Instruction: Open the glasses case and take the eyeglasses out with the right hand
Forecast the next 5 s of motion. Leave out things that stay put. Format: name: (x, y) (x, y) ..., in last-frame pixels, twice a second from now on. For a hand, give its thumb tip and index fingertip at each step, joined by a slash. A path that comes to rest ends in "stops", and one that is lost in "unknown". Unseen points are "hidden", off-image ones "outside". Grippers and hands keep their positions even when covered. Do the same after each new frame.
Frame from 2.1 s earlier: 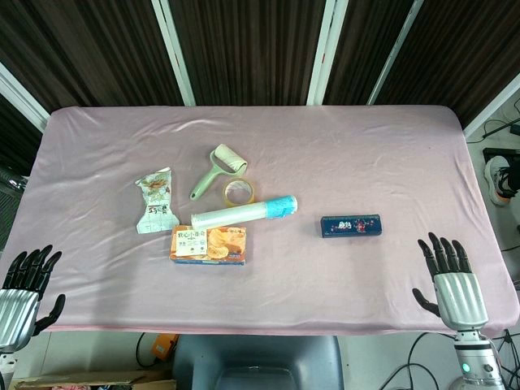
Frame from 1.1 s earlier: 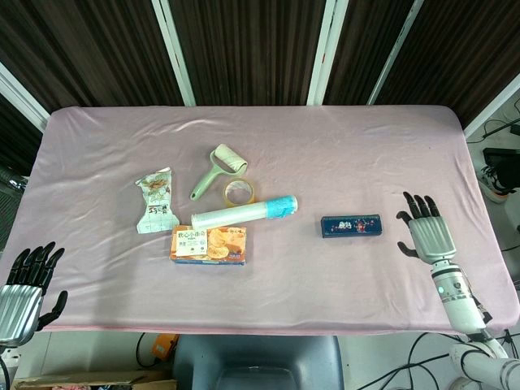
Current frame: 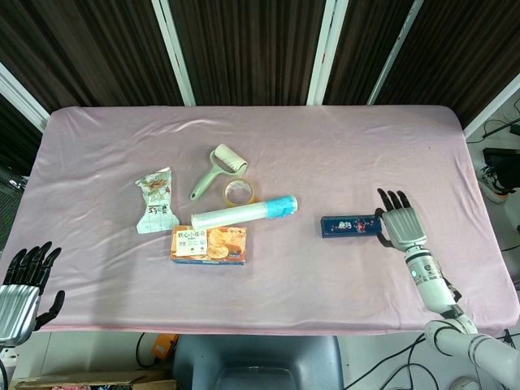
dark blue glasses case: (351, 226) (351, 226) (352, 224) (351, 222) (350, 218) (349, 214) (340, 219) (320, 241) (324, 269) (349, 281) (359, 273)
thin-framed eyeglasses: hidden hidden hidden (351, 225) (351, 225) (351, 225) (345, 228) (331, 243) (333, 263) (349, 269) (351, 262)
right robot hand: (378, 233)/(376, 217) (378, 231)/(376, 217) (380, 223)/(377, 213) (377, 206)/(375, 195) (370, 203)/(366, 185) (353, 231)/(345, 207) (336, 254)/(324, 231) (337, 286)/(321, 261) (362, 304)/(346, 282) (388, 288)/(377, 267) (378, 261)/(370, 240)

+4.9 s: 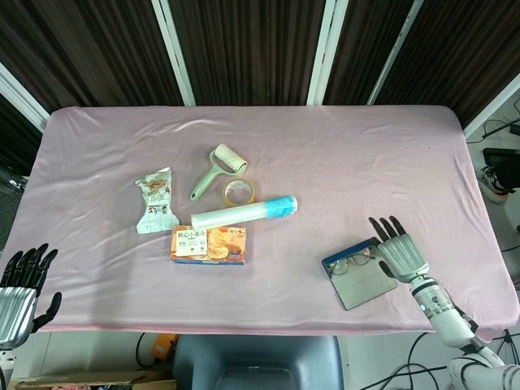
dark blue glasses case: (359, 273) (359, 273) (359, 273) (359, 273) (356, 271) (350, 261) (346, 249) (347, 245) (357, 234) (370, 219) (370, 219)
thin-framed eyeglasses: (351, 262) (351, 262) (351, 262) (351, 262) (349, 259) (344, 250) (342, 245) (346, 257) (353, 271) stops
right robot hand: (380, 262)/(372, 241) (363, 254)/(357, 239) (355, 257)/(349, 243) (351, 257)/(345, 244) (348, 254)/(344, 242) (345, 244)/(341, 232) (342, 234)/(336, 220) (342, 230)/(337, 216) (353, 218)/(348, 202) (366, 207)/(361, 191) (360, 246)/(352, 225)

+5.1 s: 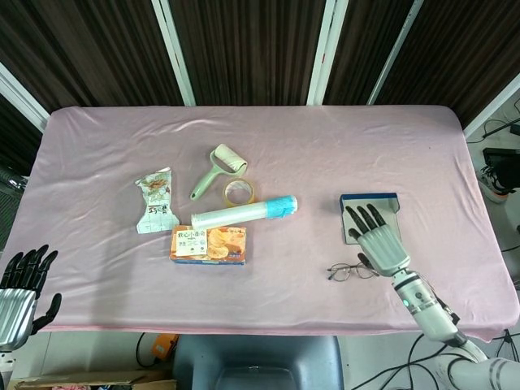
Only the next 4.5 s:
thin-framed eyeglasses: (353, 271) (353, 271) (353, 271) (353, 271) (353, 273) (334, 268) (286, 274) (268, 284) stops
left robot hand: (58, 294)/(57, 252) (57, 294)/(54, 252) (55, 294)/(53, 251) (54, 294)/(52, 251) (53, 294)/(51, 251) (53, 294)/(49, 251) (48, 294)/(43, 251) (43, 295)/(37, 252) (46, 294)/(40, 252) (50, 292)/(47, 250)
right robot hand: (359, 254)/(350, 232) (362, 271)/(355, 254) (356, 273)/(352, 260) (354, 273)/(351, 264) (353, 273)/(350, 265) (333, 270)/(330, 262) (284, 275)/(279, 267) (270, 281)/(261, 268) (326, 281)/(315, 246) (393, 285)/(392, 237)

